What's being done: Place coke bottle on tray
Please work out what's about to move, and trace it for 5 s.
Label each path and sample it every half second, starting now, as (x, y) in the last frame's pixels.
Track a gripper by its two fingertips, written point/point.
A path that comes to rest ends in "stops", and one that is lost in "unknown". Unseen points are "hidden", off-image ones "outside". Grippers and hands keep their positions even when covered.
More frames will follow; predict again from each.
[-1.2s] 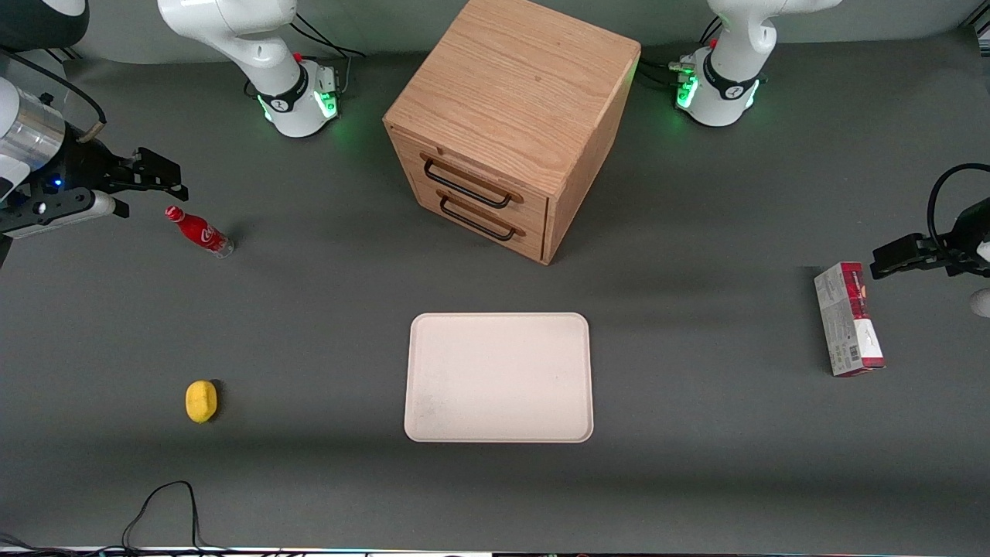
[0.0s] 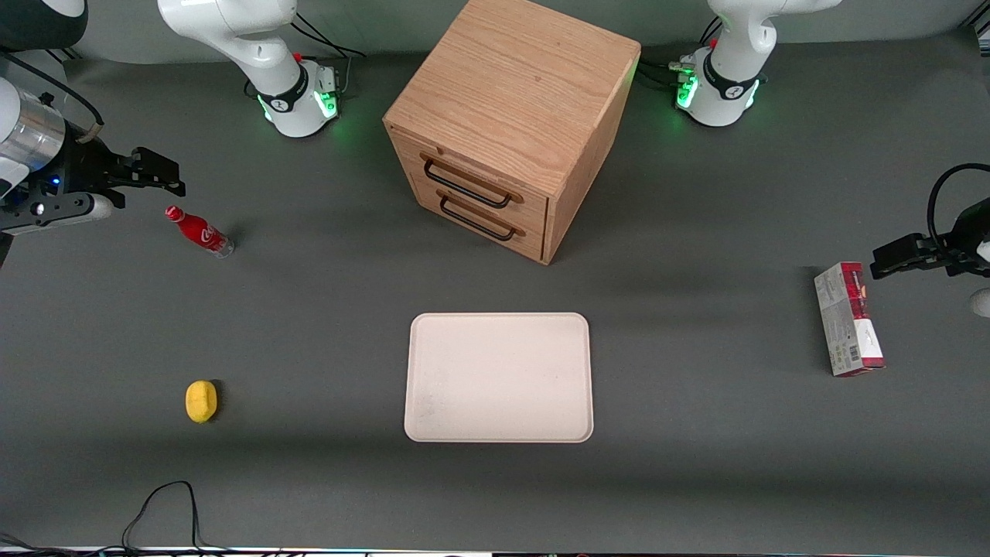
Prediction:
red coke bottle: (200, 232) (200, 232) (200, 232) (200, 232) (200, 232) (200, 232) (200, 232) (197, 231) (177, 227) (158, 222) (111, 204)
gripper: (127, 202)/(182, 191) (90, 185)/(145, 176) (6, 135)/(62, 124) (58, 154)/(109, 140) (124, 201)/(168, 189) (149, 217)/(190, 207) (155, 223)/(195, 213) (171, 222)/(189, 217) (172, 220)/(186, 217) (127, 214)/(143, 210) (62, 192)/(82, 188)

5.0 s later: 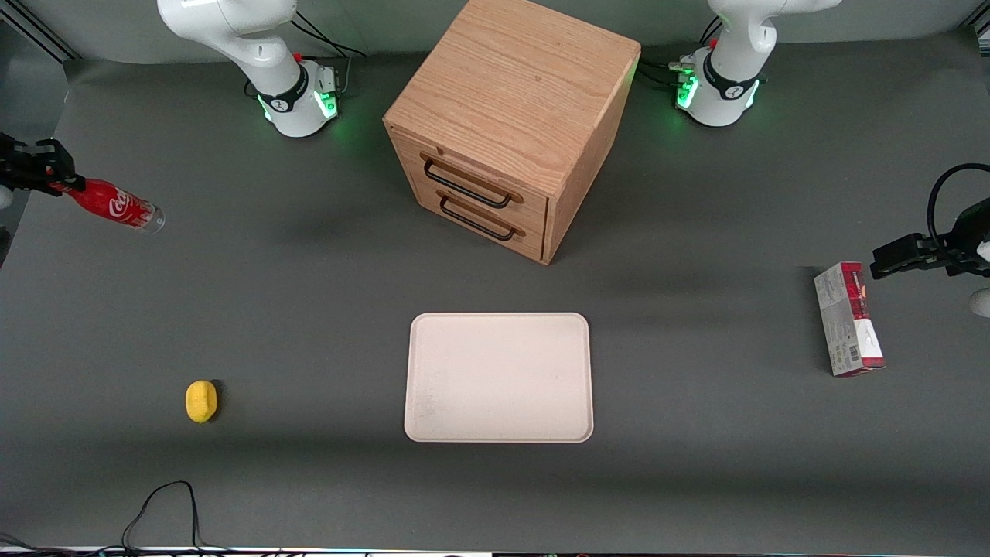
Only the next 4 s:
red coke bottle: (113, 203) (183, 247) (289, 314) (391, 382) (413, 406) (418, 408) stops
gripper: (64, 191)/(84, 186) (120, 234)/(139, 231) (285, 315)/(302, 319) (368, 373)/(384, 378) (392, 391)/(406, 396) (396, 390)/(410, 396) (388, 386)/(424, 400) (381, 383)/(425, 400) (322, 355)/(370, 364)

